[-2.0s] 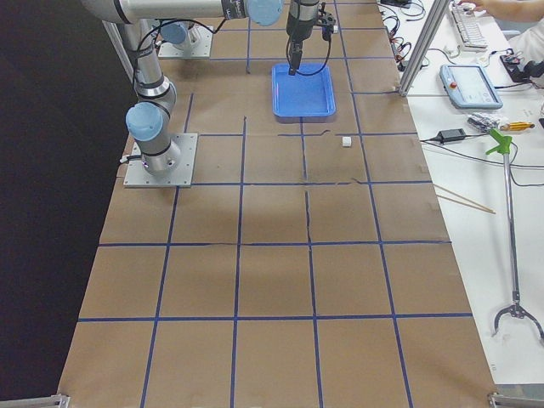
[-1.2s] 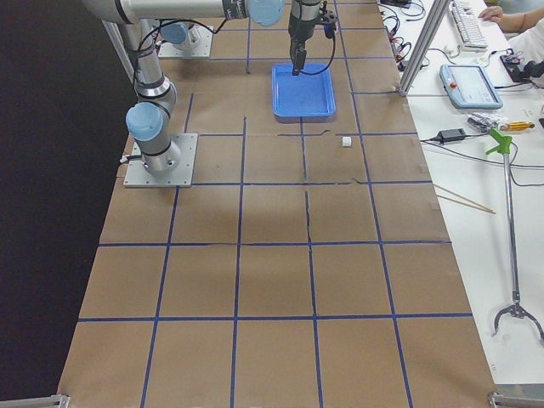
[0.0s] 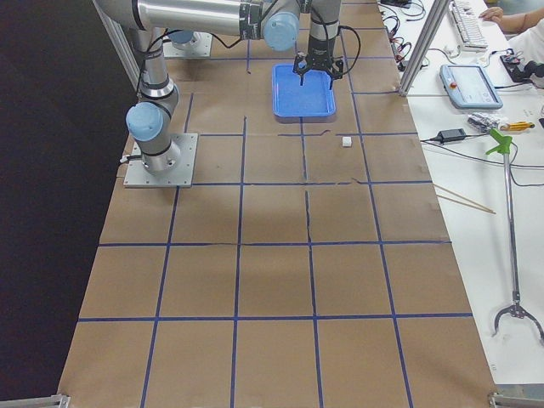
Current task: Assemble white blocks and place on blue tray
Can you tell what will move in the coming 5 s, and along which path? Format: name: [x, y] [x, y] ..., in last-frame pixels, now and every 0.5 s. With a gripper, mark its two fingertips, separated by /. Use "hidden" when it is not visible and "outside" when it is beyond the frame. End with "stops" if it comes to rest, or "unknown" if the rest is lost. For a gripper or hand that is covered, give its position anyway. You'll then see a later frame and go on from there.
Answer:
small white block: hidden hidden [334, 29] [334, 29] [334, 29] [334, 29] [334, 29] [333, 29] [327, 37] [321, 46] [316, 53]
robot's left gripper: [294, 1]/[291, 12] [306, 10]/[297, 19] [322, 12]/[307, 17] [327, 21]/[312, 23] [335, 21]/[319, 22] [340, 24]/[324, 25] [341, 28]/[325, 28] [336, 31]/[327, 31] [337, 28]/[330, 28] [330, 40]/[323, 39] [317, 60]/[310, 59]
robot's right gripper: [302, 86]/[329, 89] [320, 92]/[346, 94] [341, 104]/[366, 104] [338, 125]/[361, 125] [334, 136]/[355, 135] [334, 140]/[355, 140] [335, 142]/[354, 141] [338, 142]/[353, 141] [342, 142]/[350, 142] [346, 137]/[354, 137] [344, 121]/[353, 120]

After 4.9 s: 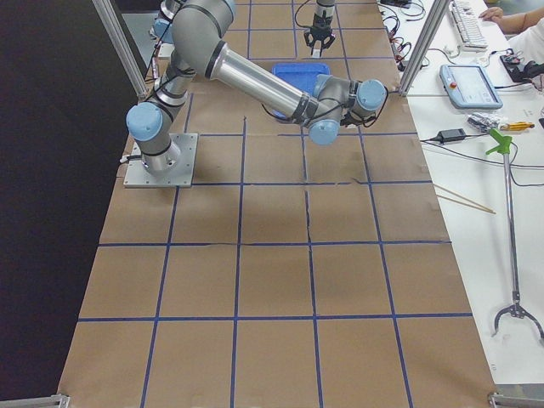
robot's left gripper: [320, 54]/[313, 53] [310, 76]/[303, 75] [304, 89]/[297, 88] [304, 89]/[293, 88] [309, 78]/[290, 77] [304, 39]/[285, 38] [291, 6]/[271, 8] outside/[275, 2] outside outside outside
robot's right gripper: [347, 126]/[356, 125] [327, 113]/[336, 112] [311, 110]/[320, 109] [308, 111]/[317, 111] [309, 109]/[318, 109] [310, 104]/[319, 103] [310, 91]/[318, 91] [304, 88]/[312, 88] [299, 91]/[307, 92] [295, 92]/[303, 92] [294, 92]/[301, 92]

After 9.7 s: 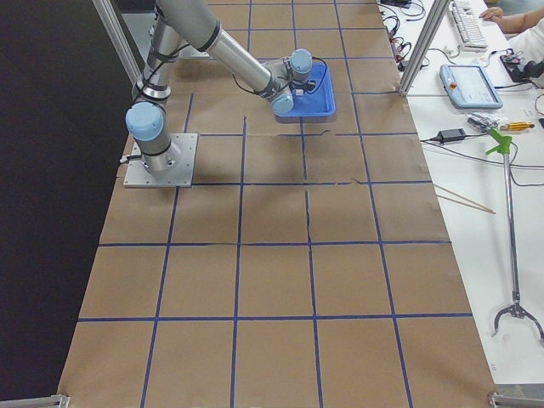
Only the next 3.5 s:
robot's right gripper: [292, 91]/[303, 92] [292, 91]/[303, 92] [292, 91]/[303, 92] [292, 89]/[308, 89] [300, 73]/[321, 77] [308, 58]/[326, 71] [301, 47]/[306, 66] [294, 46]/[290, 63]

